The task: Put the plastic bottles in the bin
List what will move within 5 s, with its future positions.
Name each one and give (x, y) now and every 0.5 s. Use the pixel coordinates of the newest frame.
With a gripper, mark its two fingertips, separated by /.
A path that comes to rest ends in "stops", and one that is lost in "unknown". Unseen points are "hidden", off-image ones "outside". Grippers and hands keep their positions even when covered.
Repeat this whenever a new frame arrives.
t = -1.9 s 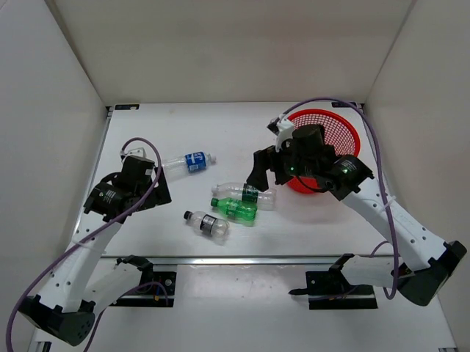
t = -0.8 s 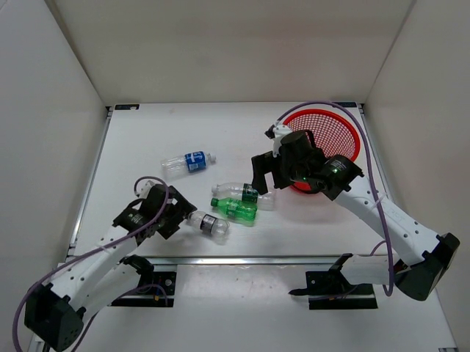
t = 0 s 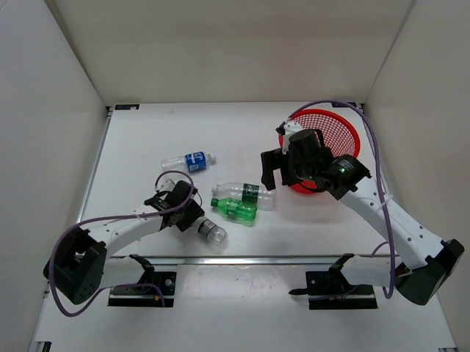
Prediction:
small clear bottle with black label: (207, 229) (187, 183) (186, 160) (235, 132) (262, 131) (262, 131) (279, 120) (302, 147) (309, 159) stops
robot's left gripper: (191, 223)/(202, 213) (171, 185)/(183, 174) (153, 153)/(165, 141) (230, 104)/(245, 96) (246, 110)/(262, 104) (243, 112)/(259, 106) (238, 110)/(262, 100) (169, 156)/(191, 142) (180, 199)/(203, 188) (151, 201)/(173, 186) (146, 206)/(169, 191)
robot's right gripper: (264, 180)/(289, 172) (247, 212)/(265, 194) (240, 214)/(256, 195) (250, 170)/(272, 152) (252, 132)/(275, 115) (250, 132)/(262, 123) (270, 123)/(283, 117) (307, 131)/(334, 127) (286, 133)/(312, 121) (241, 218)/(253, 198) (236, 223)/(245, 206)

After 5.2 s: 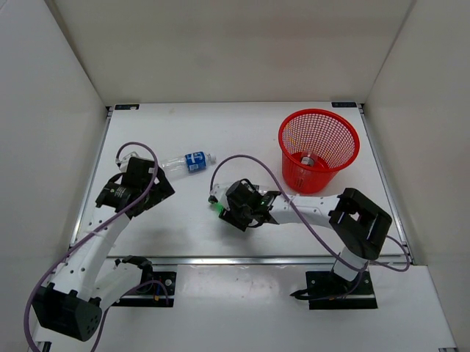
green plastic bottle: (234, 210) (242, 170) (304, 144) (298, 156) stops
clear bottle with green label: (245, 194) (245, 195) (245, 195) (244, 195) (244, 196) (268, 170) (309, 132) (311, 150) stops
clear bottle with blue label: (188, 164) (188, 164) (188, 164) (188, 164) (188, 164) (188, 164) (188, 164) (188, 164) (189, 164) (196, 164) (225, 137)
robot's left gripper: (146, 205)/(169, 191) (148, 198)/(171, 184) (148, 196)/(172, 182) (146, 198)/(170, 184) (144, 201)/(168, 188) (149, 183)/(174, 174) (162, 143)/(187, 142) (166, 129)/(190, 131) (178, 146)/(195, 154) (180, 171)/(196, 179) (205, 138)/(218, 143)
robot's right gripper: (238, 222)/(243, 210) (256, 149)/(268, 138) (290, 131)/(316, 121) (233, 187)/(245, 165) (244, 208)/(253, 193) (248, 158)/(257, 149) (305, 129)/(330, 127) (305, 113)/(332, 109) (303, 119)/(328, 112) (308, 125)/(334, 120) (321, 132)/(349, 128)

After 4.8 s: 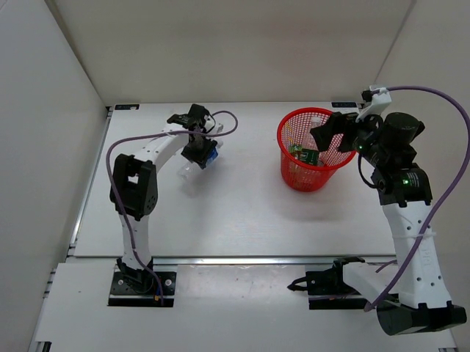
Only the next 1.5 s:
clear bottle with blue label: (201, 161) (266, 99) (300, 113) (303, 135)
robot's left gripper: (194, 161)/(204, 167) (243, 90)/(256, 91) (291, 111)/(315, 110) (185, 121)/(211, 112)
robot's right gripper: (314, 129)/(342, 124) (327, 141)/(357, 139) (323, 143)/(354, 141) (349, 150)/(378, 159)

